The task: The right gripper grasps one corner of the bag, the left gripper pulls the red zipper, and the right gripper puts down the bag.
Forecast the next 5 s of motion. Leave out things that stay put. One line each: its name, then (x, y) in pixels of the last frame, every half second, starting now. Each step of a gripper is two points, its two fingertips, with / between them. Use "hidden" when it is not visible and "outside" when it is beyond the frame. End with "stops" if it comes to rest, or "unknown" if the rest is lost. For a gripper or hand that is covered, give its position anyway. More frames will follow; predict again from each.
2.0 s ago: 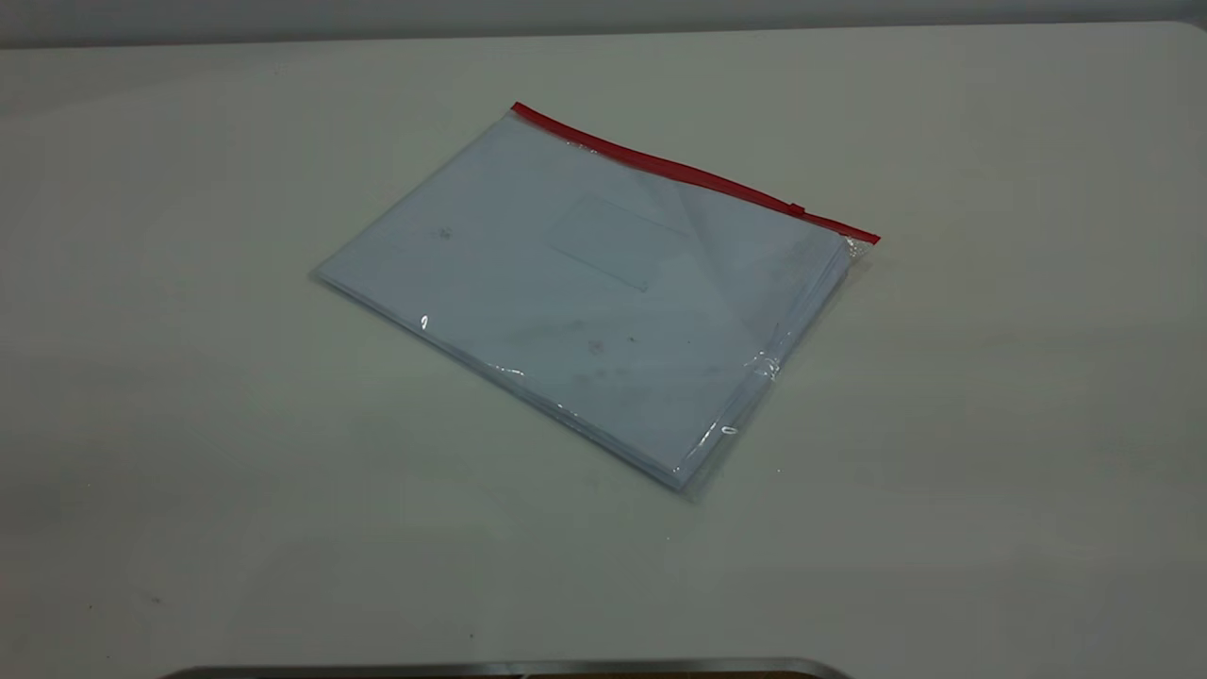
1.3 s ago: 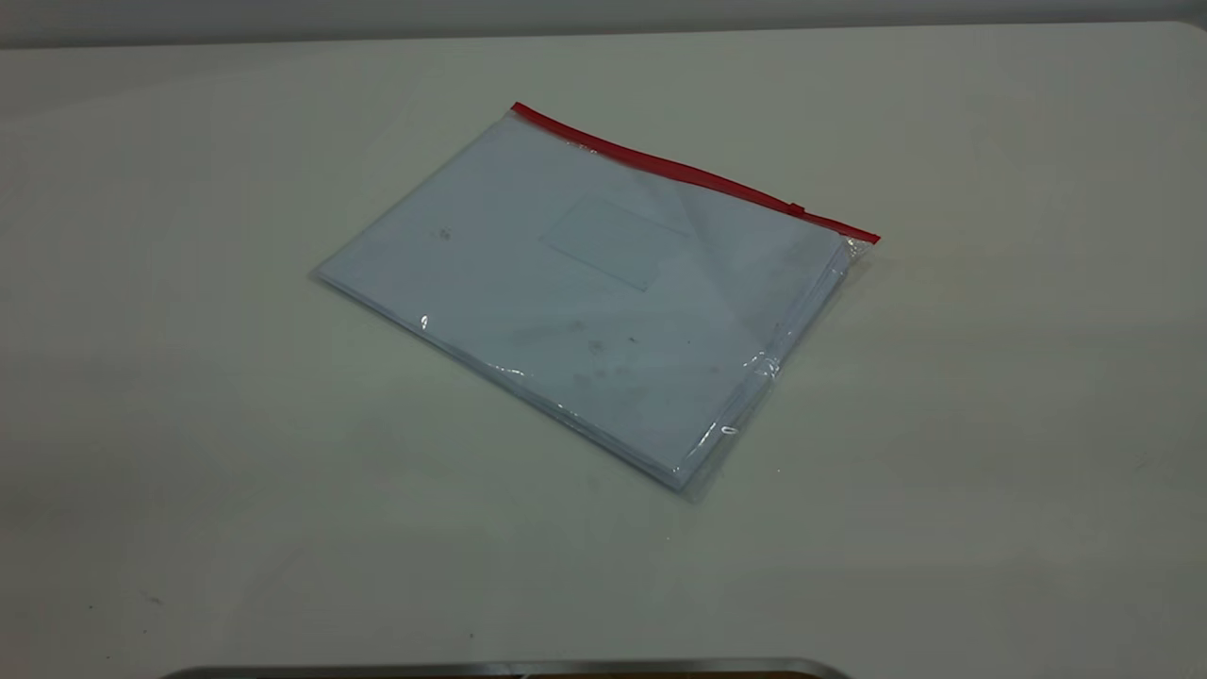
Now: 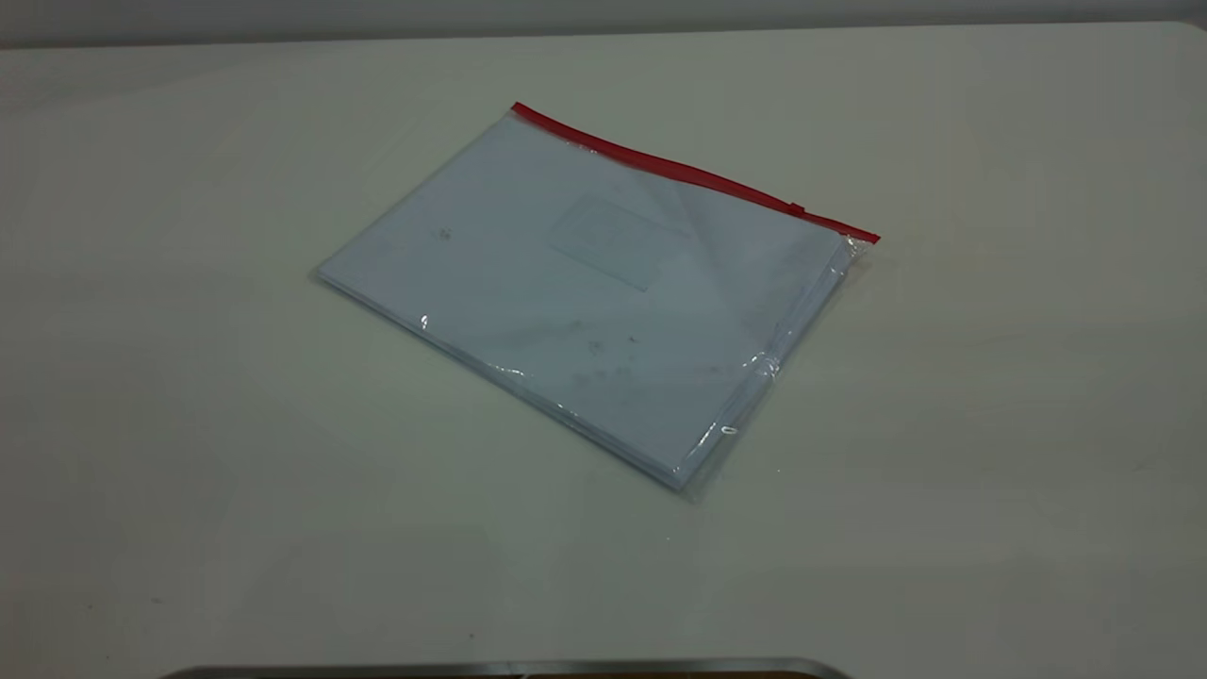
clear plastic document bag with red zipper: (600, 287) (600, 287) (600, 287) (600, 287) (600, 287) (600, 287) (600, 287) (600, 285) (592, 275) (536, 297) (452, 345)
small red zipper slider: (796, 208) (796, 208) (796, 208) (796, 208) (796, 208) (796, 208) (796, 208) (793, 204) (772, 173) (691, 152) (580, 152)
robot's left gripper: outside outside outside outside (191, 28)/(268, 32) (193, 31)/(269, 34) (193, 30)/(270, 33) (195, 26)/(271, 30) (196, 23)/(272, 28) (246, 15)/(295, 41) (413, 78)/(429, 112)
robot's right gripper: outside outside outside (1041, 177)/(1115, 195) (907, 200)/(960, 214) (856, 245)/(906, 262) (839, 240)/(887, 255) (816, 256)/(859, 272) (754, 248)/(780, 258) (720, 213)/(721, 213) (619, 270)/(620, 269)

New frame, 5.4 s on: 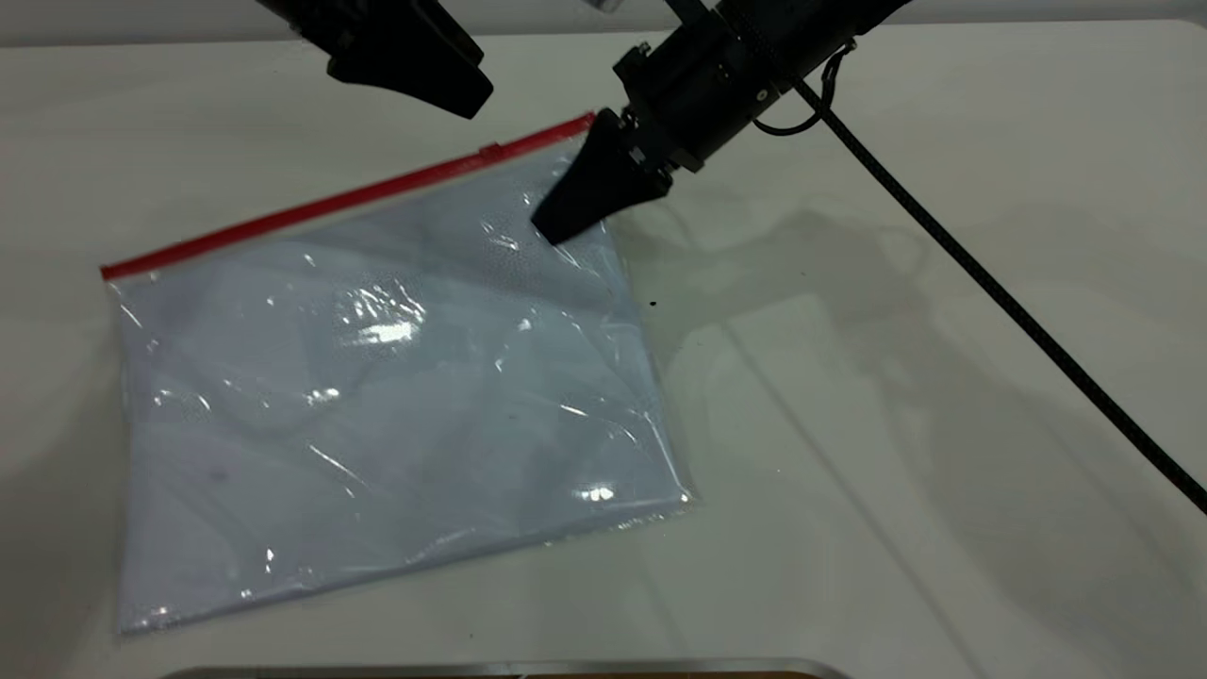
clear plastic document bag with red zipper: (385, 383) (371, 348) (366, 339) (374, 328) (390, 322) (486, 294) (581, 267) (626, 260) (633, 263) (641, 286) (650, 314)
small red zipper slider: (490, 151) (481, 124) (479, 114) (485, 104) (484, 105) (465, 125) (446, 144) (383, 192) (355, 211) (367, 233) (387, 260)
robot's left gripper: (478, 72)/(483, 107) (492, 91)/(499, 121) (494, 96)/(498, 113) (495, 95)/(499, 110) (499, 100)/(499, 103) (489, 105)/(490, 107) (462, 138)/(463, 141) (392, 199)/(392, 202) (353, 221)/(353, 224) (350, 201)/(359, 228) outside
robot's right gripper: (544, 225)/(545, 224) (520, 197)/(521, 196) (517, 196)/(518, 195) (520, 180)/(520, 179) (527, 172)/(528, 172) (637, 110)/(637, 110) (737, 84)/(738, 84) (772, 80)/(773, 81) (771, 81)/(773, 82) (774, 64)/(796, 71) outside

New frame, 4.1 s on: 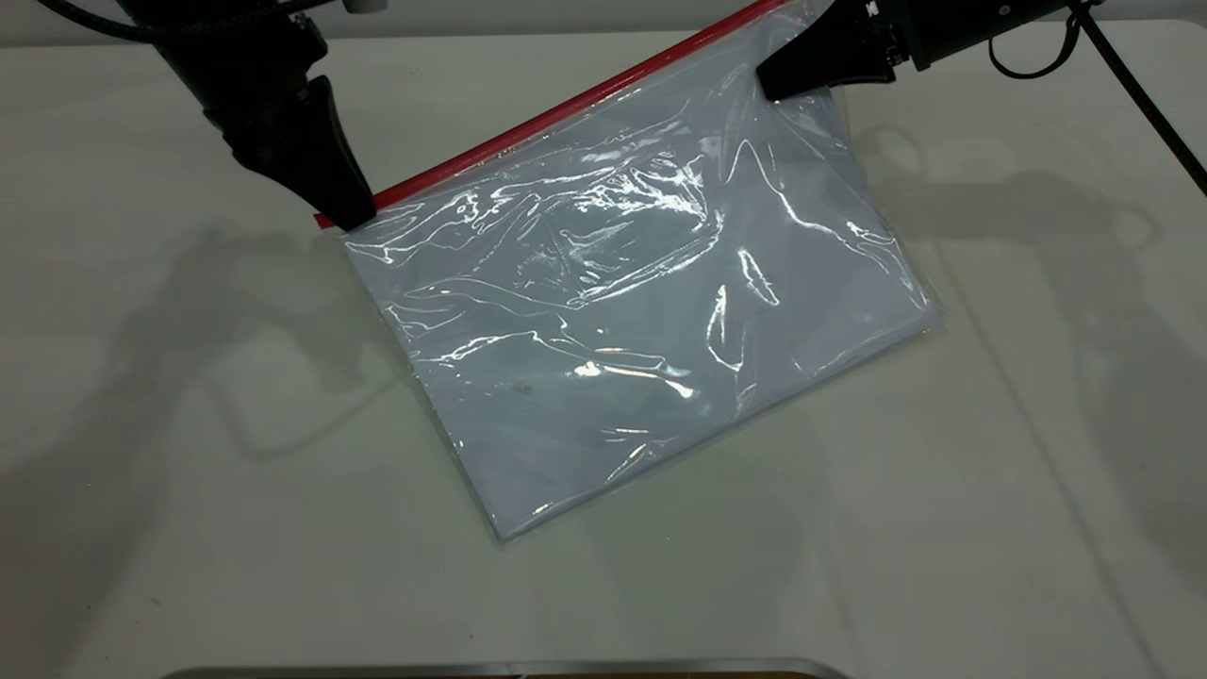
clear plastic document bag with red zipper: (634, 264) (643, 292) (653, 321) stops
small red zipper slider: (351, 213) (372, 240) (392, 266) stops
robot's left gripper: (353, 220)/(353, 225) (346, 179)/(364, 211) outside outside stops
robot's right gripper: (770, 79)/(774, 81) (780, 61)/(807, 64) outside outside stops

